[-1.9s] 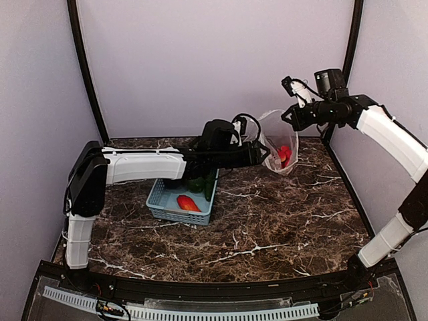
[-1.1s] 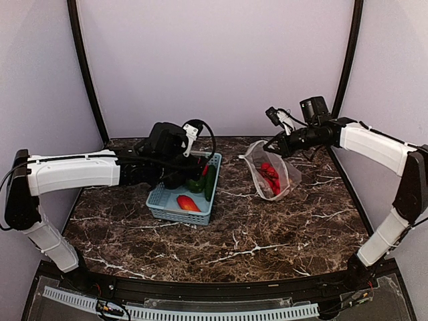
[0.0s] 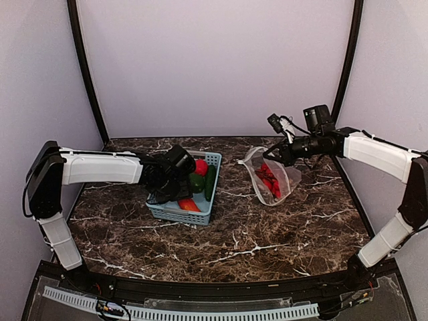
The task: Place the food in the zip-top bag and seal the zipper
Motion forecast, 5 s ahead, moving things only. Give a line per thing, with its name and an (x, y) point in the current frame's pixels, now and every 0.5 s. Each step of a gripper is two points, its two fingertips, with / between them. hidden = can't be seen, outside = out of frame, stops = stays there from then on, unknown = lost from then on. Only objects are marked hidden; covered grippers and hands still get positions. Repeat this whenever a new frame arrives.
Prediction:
clear zip-top bag: (271, 176) (271, 177) (268, 173) (264, 170) (263, 174) (264, 176) (261, 175) (258, 173) (258, 173) stops
red-orange mango: (188, 204) (185, 207) (198, 186) (210, 166) (247, 162) (268, 167) (267, 176) (262, 186) stops
cluster of small red fruits: (268, 181) (268, 181) (268, 182) (268, 184) (258, 191) (258, 195) (259, 194) (258, 191) (259, 189) (261, 189) (263, 188)
robot's left gripper: (171, 198)/(189, 193) (176, 205)/(192, 201) (177, 189)/(190, 187) (190, 156)/(203, 157) (242, 140)/(255, 147) (269, 148)/(281, 156) (258, 152)/(278, 162) (250, 137)/(272, 145) (238, 172)/(250, 169) (249, 188)/(251, 188) (252, 185)/(252, 185)
robot's right gripper: (264, 155)/(264, 155) (264, 156)/(264, 156) (264, 156)/(264, 156) (265, 148)/(265, 148) (263, 143)/(263, 143) (259, 144)/(259, 144) (259, 142)/(259, 142) (259, 143)/(259, 143) (258, 143)/(258, 143) (259, 147)/(260, 147) (267, 153)/(269, 152)

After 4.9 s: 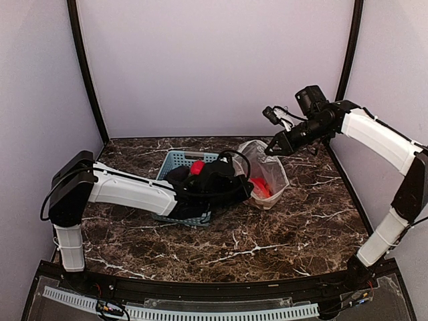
clear zip-top bag: (260, 175) (270, 166) (273, 164) (270, 171) (269, 174) (269, 174) (269, 174) (265, 174) (259, 174) stops
red-orange mango: (259, 188) (270, 179) (276, 177) (273, 185) (271, 188) (271, 188) (270, 188) (265, 189) (257, 191) (254, 191) (252, 191)
green avocado: hidden hidden hidden (195, 185) (195, 184) (195, 184) (195, 183) (207, 169) (228, 146) (245, 152) (254, 168)
cluster of small red fruits: (261, 190) (274, 178) (278, 171) (272, 175) (269, 176) (269, 176) (269, 176) (266, 179) (262, 184) stops
robot's left gripper: (252, 186)/(252, 186) (247, 175)/(257, 174) (211, 151)/(231, 153) (178, 179)/(194, 180) (184, 183)/(199, 182) (187, 182)/(202, 180) (188, 183)/(204, 181) (186, 177)/(201, 175) (208, 141)/(222, 143) (249, 161)/(261, 170) (251, 165)/(267, 170)
robot's right gripper: (266, 153)/(268, 151) (277, 133)/(277, 133) (274, 145)/(274, 145) (269, 152)/(269, 152) (267, 155)/(267, 155) (267, 155)/(267, 155) (267, 155)/(267, 155) (268, 154)/(268, 154) (268, 145)/(268, 145) stops

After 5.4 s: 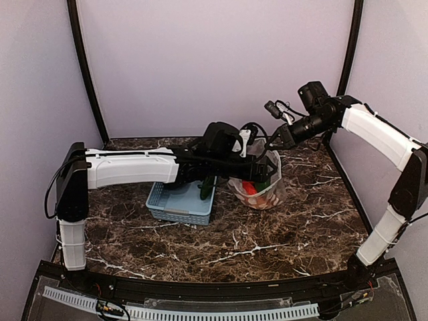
purple eggplant: (176, 177) (176, 177) (176, 177) (176, 177) (176, 177) (176, 176) (175, 175) (175, 174) (175, 171) (185, 163) (229, 155)
robot's left gripper: (253, 166)/(276, 170) (228, 134)/(251, 147) (181, 160)/(204, 175) (167, 159)/(188, 170) (174, 161)/(191, 172) (168, 166)/(183, 177) (169, 172)/(183, 182) (168, 170)/(180, 180) (169, 165)/(183, 174) (165, 160)/(181, 167) (220, 154)/(230, 162)

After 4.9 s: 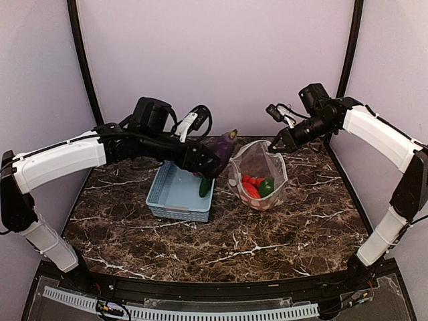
clear zip-top bag: (257, 176) (261, 171) (266, 167) (269, 168) (268, 177) (264, 182) (263, 181) (264, 179) (264, 179) (264, 180) (265, 175)
red-orange mango: (251, 192) (257, 189) (264, 186) (268, 187) (260, 196) (253, 197) (251, 193) (253, 195) (253, 195) (253, 196) (254, 191)
green avocado: (266, 187) (269, 183) (273, 178) (274, 176) (271, 191) (268, 195) (268, 195) (270, 195) (270, 195) (270, 196) (270, 192)
purple eggplant: (218, 155) (237, 161) (248, 169) (254, 175) (257, 178) (255, 177) (257, 174) (259, 175) (259, 174) (258, 174) (259, 170)
cluster of small red fruits: (255, 184) hidden hidden (270, 171) (272, 182) (274, 188) stops
robot's left gripper: (207, 156)/(218, 162) (248, 160)/(257, 164) (247, 180)/(258, 178) (244, 178)/(257, 173) (248, 184)/(260, 175) (246, 183)/(257, 171) (244, 180)/(260, 164) (242, 164)/(264, 158) (227, 182)/(239, 182) (230, 190)/(238, 190) (243, 181)/(243, 181)
robot's right gripper: (269, 150)/(269, 150) (270, 147)/(270, 147) (273, 141)/(273, 140) (274, 141)/(274, 141) (270, 153)/(270, 153) (265, 159)/(265, 158) (266, 155)/(266, 155) (270, 150)/(270, 150) (271, 150)/(271, 150) (270, 151)/(270, 151) (273, 147)/(273, 147)

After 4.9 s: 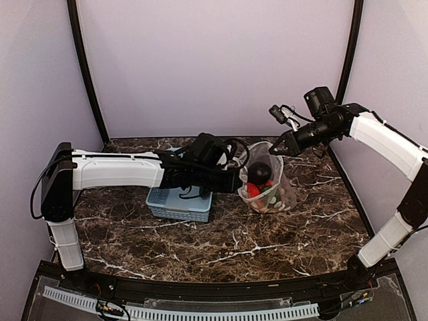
clear zip-top bag: (265, 179) (266, 159) (269, 160) (276, 166) (273, 171) (271, 172) (271, 173) stops
red-orange mango: (254, 195) (252, 177) (256, 173) (270, 180) (268, 184) (265, 188) stops
green avocado: (270, 195) (271, 175) (273, 176) (282, 177) (280, 181) (276, 186) (276, 187) stops
purple eggplant: (259, 173) (261, 156) (271, 156) (267, 161) (265, 163) (263, 167) stops
green cucumber: (207, 179) (207, 179) (207, 179) (207, 179) (207, 179) (207, 179) (207, 179) (206, 179) (207, 179) (224, 181) (242, 183)
cluster of small red fruits: (276, 191) (269, 186) (271, 188) (280, 167) (277, 171) (274, 175) stops
robot's left gripper: (241, 184)/(241, 184) (255, 155)/(255, 155) (261, 145)/(261, 145) (233, 169)/(254, 170) (184, 161)/(207, 165) (183, 182)/(199, 187) (193, 186)/(208, 189) (197, 187)/(208, 189) (198, 186)/(205, 187) (191, 160)/(198, 161) (233, 168)/(238, 168)
robot's right gripper: (271, 151)/(271, 151) (284, 128)/(284, 128) (283, 135)/(283, 135) (277, 144)/(277, 144) (275, 151)/(275, 151) (275, 149)/(275, 149) (275, 152)/(275, 152) stops

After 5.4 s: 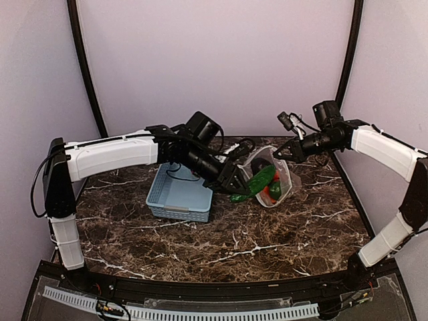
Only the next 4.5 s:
red-orange mango: (265, 191) (265, 193) (263, 195) (259, 194) (258, 191) (263, 186) (267, 181) (270, 182) stops
green avocado: (275, 190) (274, 190) (272, 191) (269, 191) (270, 189) (276, 185) (283, 180) (284, 181) (282, 184) (282, 185)
purple eggplant: (261, 169) (261, 169) (263, 171) (265, 172) (266, 171) (268, 168) stops
green cucumber: (255, 185) (260, 185) (267, 182) (270, 180) (272, 177) (277, 172) (282, 167) (281, 168) (278, 171) (278, 171)
cluster of small red fruits: (274, 177) (276, 178) (281, 180) (284, 183) (284, 184) hidden hidden (280, 167) stops
robot's left gripper: (243, 194)/(248, 193) (252, 197)/(258, 194) (265, 183)/(271, 178) (270, 182)/(275, 176) (267, 182)/(278, 171) (263, 159)/(276, 152) (202, 164)/(226, 171) (183, 163)/(205, 167) (185, 160)/(206, 162) (185, 160)/(204, 161)
robot's right gripper: (274, 155)/(274, 155) (273, 156)/(273, 156) (272, 156)/(272, 156) (270, 159)/(270, 159) (270, 159)/(270, 159) (278, 146)/(279, 146) (289, 120)/(289, 120) (281, 151)/(281, 151) stops

